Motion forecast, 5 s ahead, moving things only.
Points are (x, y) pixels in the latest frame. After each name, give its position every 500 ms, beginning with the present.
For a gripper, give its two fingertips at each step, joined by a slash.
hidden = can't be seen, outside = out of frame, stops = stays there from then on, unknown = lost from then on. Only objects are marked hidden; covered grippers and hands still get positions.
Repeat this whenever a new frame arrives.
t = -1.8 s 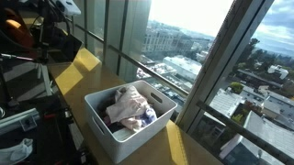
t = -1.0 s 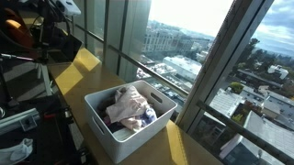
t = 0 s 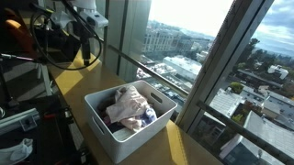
pale pink cloth: (128, 107) (128, 107) (128, 107) (128, 109) (126, 112) (122, 110) (120, 102) (119, 71) (105, 67) (92, 63) (93, 74)
gripper: (86, 65)/(85, 55) (115, 80)/(111, 71) (128, 93)/(124, 84) (133, 110)/(130, 99) (126, 117)/(125, 108) (122, 111)/(122, 108) (119, 96)/(119, 96) (118, 59)/(118, 59) (90, 32)/(90, 32) (88, 50)/(88, 50) (93, 66)/(93, 66)

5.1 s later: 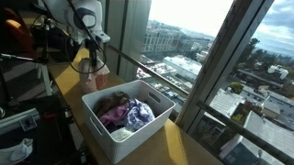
pale pink cloth: (93, 76) (95, 89) stops
blue patterned cloth: (139, 114) (139, 114) (139, 114) (139, 114) (138, 115) (138, 115) (135, 110) (129, 91) (116, 54) (95, 41) (89, 50)
red plush radish: hidden hidden hidden hidden hidden hidden (147, 119) (145, 116) (140, 106) (129, 96) (129, 95)
magenta cloth: (114, 115) (114, 115) (114, 115) (114, 115) (114, 116) (114, 116) (111, 111) (106, 108) (114, 114) stops
dark navy cloth: (121, 123) (121, 123) (121, 123) (121, 123) (121, 123) (121, 123) (121, 123) (122, 121) (123, 119) stops
gripper: (94, 67)/(94, 67) (101, 64)/(100, 60) (119, 74)/(118, 66) (131, 100)/(131, 90) (131, 118)/(132, 108) (128, 120)/(129, 112) (127, 105)/(127, 103) (125, 80)/(126, 78) (116, 36)/(116, 34) (91, 23)/(91, 22) (84, 36)/(84, 35)

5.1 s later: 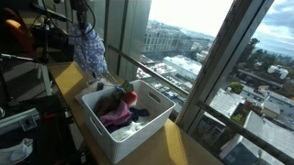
blue patterned cloth: (88, 51) (82, 36) (80, 30) (91, 49) (95, 65) (91, 80) (90, 85) stops
red plush radish: (129, 95) (110, 86) (94, 81) (93, 83) (93, 84) hidden hidden hidden hidden hidden hidden
gripper: (84, 35)/(84, 34) (78, 19)/(78, 18) (77, 13)/(77, 12) (91, 34)/(91, 33) (94, 55)/(94, 54) (92, 60)/(92, 57) (102, 59)/(102, 53) (113, 77)/(115, 69) (111, 101)/(115, 92) (112, 121)/(115, 110) (110, 130)/(114, 119)

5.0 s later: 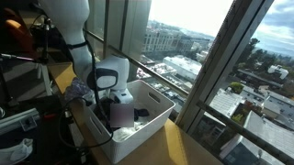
magenta cloth: (115, 117) (116, 116) (117, 108) (113, 90) (100, 69) (86, 48) (79, 49) (82, 73) (81, 76) stops
dark navy cloth: (124, 119) (124, 118) (123, 116) (117, 107) (105, 89) (94, 70) (88, 67) (87, 82) stops
brown plush toy: (110, 106) (110, 105) (111, 104) hidden hidden (115, 85) (115, 85) (115, 85) (115, 85) (115, 85) hidden
gripper: (110, 130)/(114, 119) (112, 124)/(113, 120) (114, 117)/(115, 114) (124, 88)/(125, 86) (120, 45)/(120, 44) (95, 32)/(95, 30) (88, 48)/(88, 46) (92, 60)/(92, 57) (106, 62)/(107, 56) (119, 91)/(122, 82) (113, 126)/(119, 114)

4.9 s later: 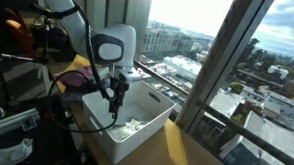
white towel: (127, 130) (126, 132) (125, 135) (127, 134) (132, 129) (144, 111) (129, 77) (109, 51) (98, 45) (94, 54) (92, 68)
gripper: (116, 117)/(120, 106) (112, 148)/(118, 132) (112, 155)/(118, 139) (113, 148)/(116, 142) (122, 138)/(123, 134) (135, 104)/(136, 102) (126, 59)/(127, 57) (101, 30)/(101, 29) (90, 22)/(90, 21) (89, 40)/(89, 38) (83, 62)/(83, 61)

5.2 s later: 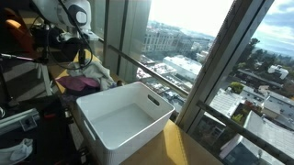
white towel: (92, 73) (93, 78) (96, 77) (94, 76) (94, 76) (94, 77) (94, 78) (97, 77) (107, 74) (117, 73) (122, 88)
gripper: (83, 69)/(83, 68) (87, 80)/(87, 78) (96, 71)/(97, 68) (100, 44)/(100, 40) (95, 48)/(94, 44) (90, 67)/(89, 61) (88, 79)/(88, 74) (91, 77)/(91, 75) (102, 66)/(102, 65) (123, 64)/(123, 63) (127, 89)/(128, 88)

